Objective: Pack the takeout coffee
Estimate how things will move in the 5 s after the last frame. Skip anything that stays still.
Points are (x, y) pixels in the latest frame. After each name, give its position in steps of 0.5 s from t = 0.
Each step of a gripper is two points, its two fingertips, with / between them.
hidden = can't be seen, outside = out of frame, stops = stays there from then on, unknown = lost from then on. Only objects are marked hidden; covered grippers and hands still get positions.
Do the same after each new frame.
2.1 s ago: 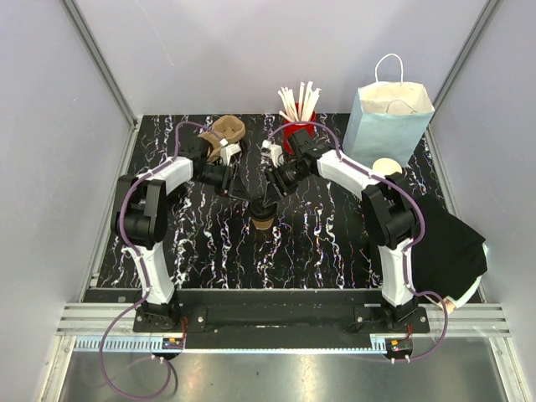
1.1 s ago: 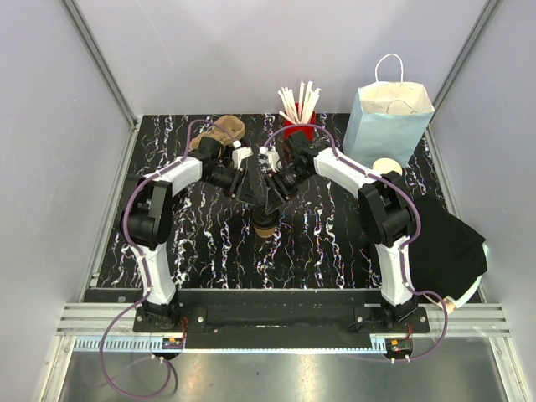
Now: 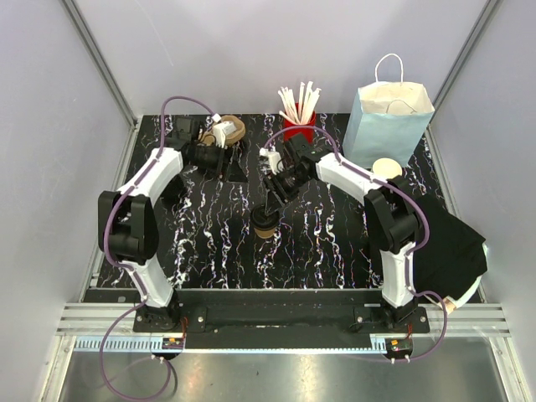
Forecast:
brown coffee cup with black lid: (265, 222) (269, 213) (270, 213) (270, 213) (270, 210) (268, 204) (268, 198) (271, 195) stops
robot's left gripper: (238, 177)/(249, 182) (237, 182)/(248, 187) (251, 199)/(262, 207) (254, 209)/(263, 221) (248, 206)/(260, 219) (244, 199)/(258, 212) (241, 185)/(256, 198) (233, 176)/(249, 186) (253, 185)/(267, 199) (251, 186)/(264, 201) (244, 187)/(258, 201)
robot's right gripper: (268, 214)/(275, 208) (271, 202)/(283, 197) (279, 190)/(293, 185) (287, 196)/(300, 192) (282, 203)/(294, 198) (283, 209)/(295, 205) (277, 215)/(289, 208) (283, 197)/(296, 189) (290, 185)/(305, 179) (289, 186)/(303, 180) (282, 191)/(297, 186)

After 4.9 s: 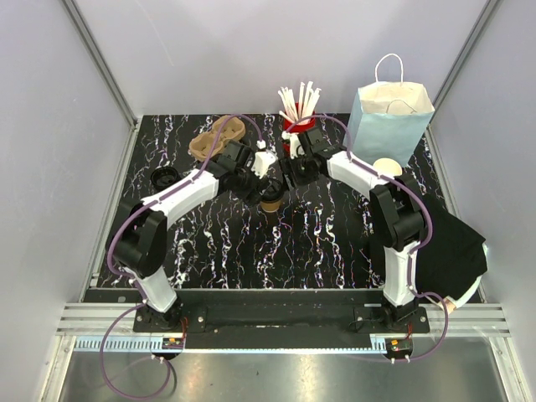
brown coffee cup with black lid: (271, 195) (267, 189) (266, 187) (269, 187) (272, 189) (272, 189) (272, 189) (272, 189) (274, 189) (275, 186) (279, 187)
robot's left gripper: (245, 188)/(259, 202) (241, 179)/(256, 194) (231, 170)/(247, 183) (242, 161)/(257, 173) (248, 161)/(264, 173) (227, 159)/(244, 169) (209, 161)/(229, 172) (210, 166)/(229, 177) stops
robot's right gripper: (284, 189)/(298, 183) (280, 197)/(295, 190) (281, 189)/(296, 181) (285, 187)/(300, 173) (281, 190)/(286, 171) (281, 203)/(281, 184) (279, 202)/(278, 183) (277, 201)/(276, 183) (277, 197)/(276, 186) (278, 194)/(278, 189) (278, 193)/(278, 192)

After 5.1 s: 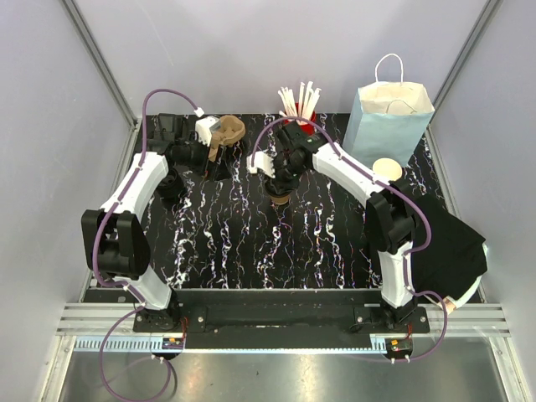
brown coffee cup with black lid: (280, 187) (280, 167) (305, 137) hidden hidden hidden hidden (357, 114) (351, 120) (342, 128) (343, 117)
light blue paper bag: (388, 124) (388, 124) (388, 124) (388, 124) (388, 124) (388, 124) (384, 123) (367, 135) (359, 138) (355, 138) (344, 147)
robot's left gripper: (212, 167)/(230, 177) (212, 169)/(230, 180) (207, 171)/(225, 184) (205, 176)/(223, 190) (205, 179)/(223, 193) stops
robot's right gripper: (278, 192)/(278, 191) (276, 163)/(276, 162) (302, 132)/(303, 131) (348, 81)/(349, 80) (375, 74)/(376, 73) (367, 84)/(368, 83) (356, 101)/(356, 100) (351, 107)/(352, 106) (343, 120)/(344, 120) (335, 129)/(336, 128) (339, 109)/(340, 108)

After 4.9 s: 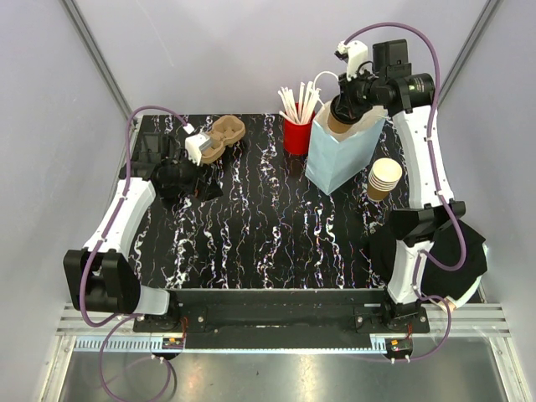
brown coffee cup with black lid: (343, 115) (346, 124) (339, 135) (312, 158) (300, 167) (315, 158) (324, 155) (323, 163) stops
light blue paper bag: (344, 147) (343, 147) (343, 148) (324, 167) (313, 176) stops
robot's right gripper: (338, 110)/(339, 110) (340, 118)/(340, 118) (329, 139)/(329, 139) (303, 155)/(304, 154) (293, 166)/(294, 165) (313, 144)/(313, 144) (317, 147)/(318, 146) (316, 160)/(317, 160) (318, 156)/(319, 156) (317, 159)/(318, 158) (317, 162)/(317, 161)

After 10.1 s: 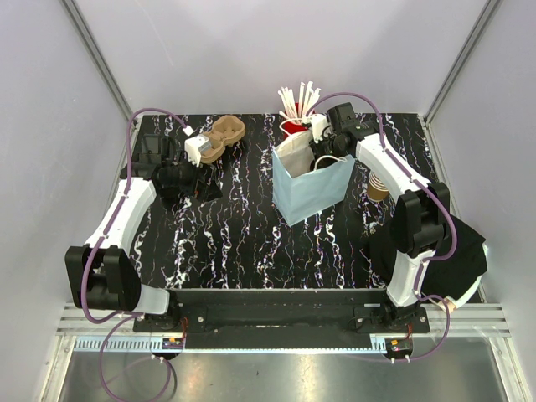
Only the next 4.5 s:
robot's right gripper: (318, 171)/(318, 170) (318, 171)/(319, 171) (317, 173)/(321, 170) (313, 176)/(325, 168) (312, 180)/(331, 168) (314, 171)/(335, 157) (317, 162)/(339, 146) (322, 155)/(346, 138) (334, 144)/(363, 126) (373, 130)/(408, 120)

